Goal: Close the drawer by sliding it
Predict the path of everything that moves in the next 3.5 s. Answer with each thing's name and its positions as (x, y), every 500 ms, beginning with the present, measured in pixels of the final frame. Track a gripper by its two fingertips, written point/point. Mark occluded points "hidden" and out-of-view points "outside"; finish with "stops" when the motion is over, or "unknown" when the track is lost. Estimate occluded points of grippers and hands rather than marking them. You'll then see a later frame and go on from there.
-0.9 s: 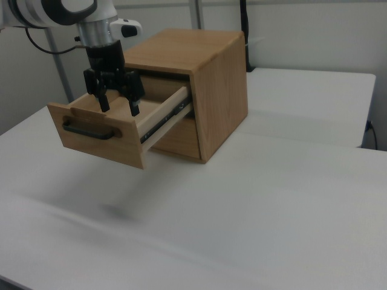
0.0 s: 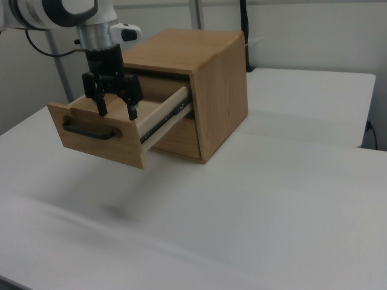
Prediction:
wooden drawer with black handle: (123, 120) (123, 120) (123, 120) (123, 120) (132, 113) (144, 105) (150, 99) (154, 94)
gripper: (134, 119)/(107, 116) (124, 123)/(100, 121) (82, 140)/(78, 140) (68, 138)/(67, 138) (84, 123)/(83, 123) (108, 114)/(107, 114) (131, 99)/(130, 98) (141, 95)/(139, 95)

